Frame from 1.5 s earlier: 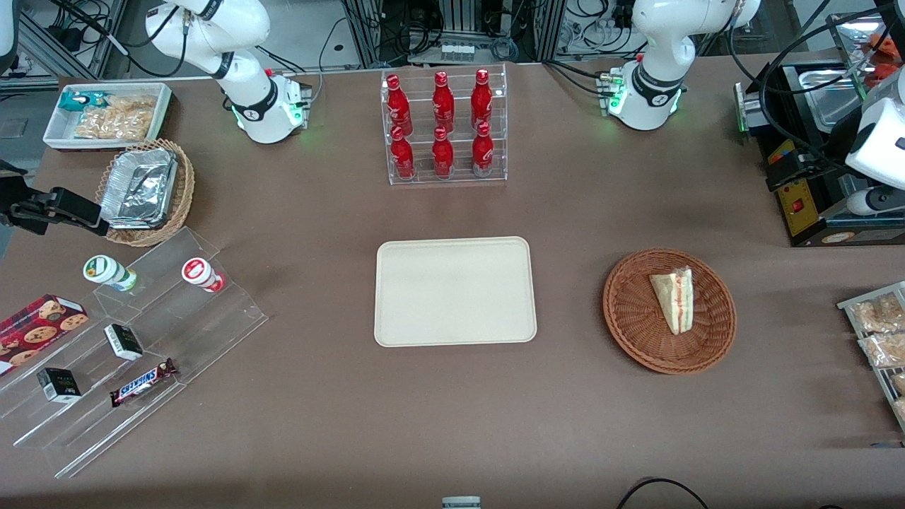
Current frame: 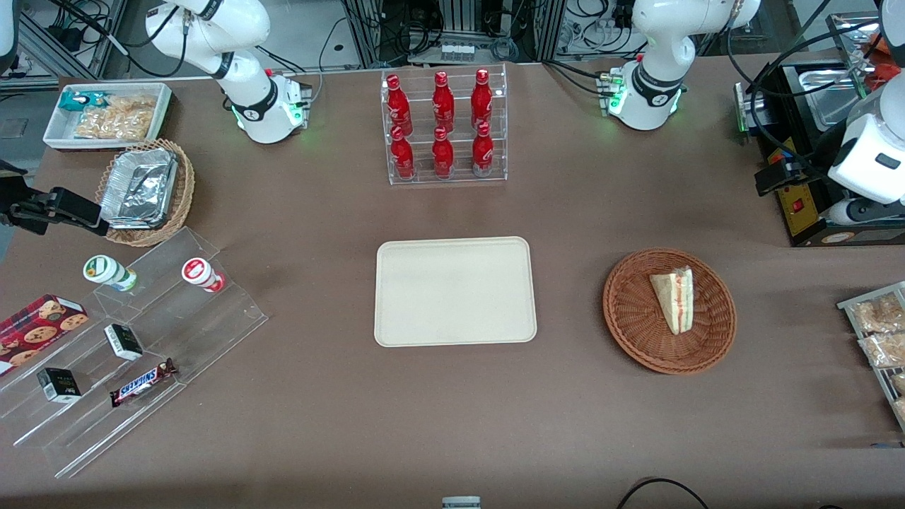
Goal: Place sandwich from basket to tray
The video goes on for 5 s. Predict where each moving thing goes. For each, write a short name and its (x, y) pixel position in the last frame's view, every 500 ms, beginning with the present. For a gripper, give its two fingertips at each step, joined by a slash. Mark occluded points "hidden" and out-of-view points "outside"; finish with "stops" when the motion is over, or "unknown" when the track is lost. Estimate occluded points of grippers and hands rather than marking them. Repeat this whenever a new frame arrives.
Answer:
triangular sandwich: (674, 298) (674, 298) (674, 298) (674, 299) (674, 302) (674, 305) (674, 308) (674, 310) (676, 317) (628, 318) (549, 300)
gripper: (761, 190)/(819, 178) (727, 215)/(778, 204) (697, 251)/(739, 242) (679, 275)/(714, 261) (683, 288)/(718, 272) (681, 292)/(712, 271) (669, 303)/(695, 278) (658, 304)/(683, 283) (668, 304)/(676, 297) (634, 310)/(640, 307) (548, 276)/(554, 275)

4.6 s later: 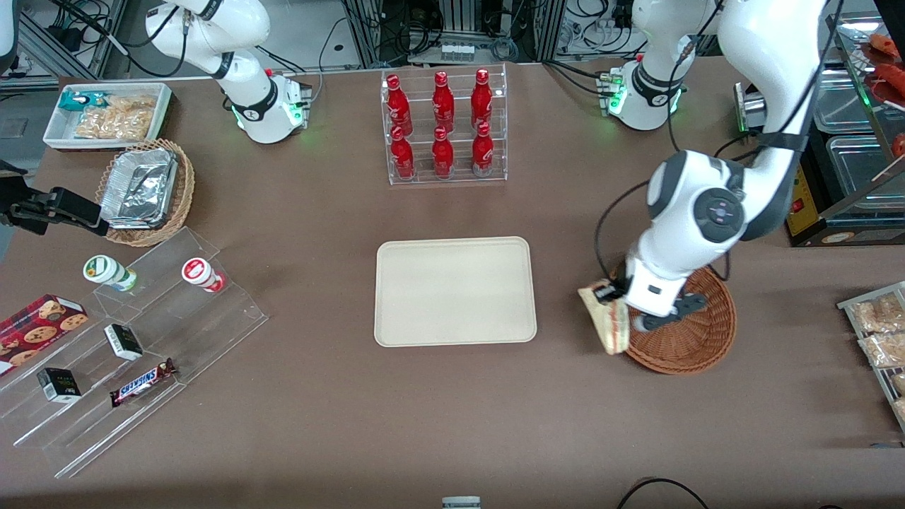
triangular sandwich: (607, 317) (525, 292) (466, 279) (451, 281) stops
gripper: (605, 301)/(611, 298) (521, 268)/(528, 266) (464, 253)/(471, 252) (443, 267)/(463, 263) (432, 276)/(470, 268) (469, 272)/(510, 256) (571, 263)/(617, 242) (693, 232)/(750, 215) (762, 181)/(825, 163) (778, 174)/(841, 156) (776, 169)/(836, 156)

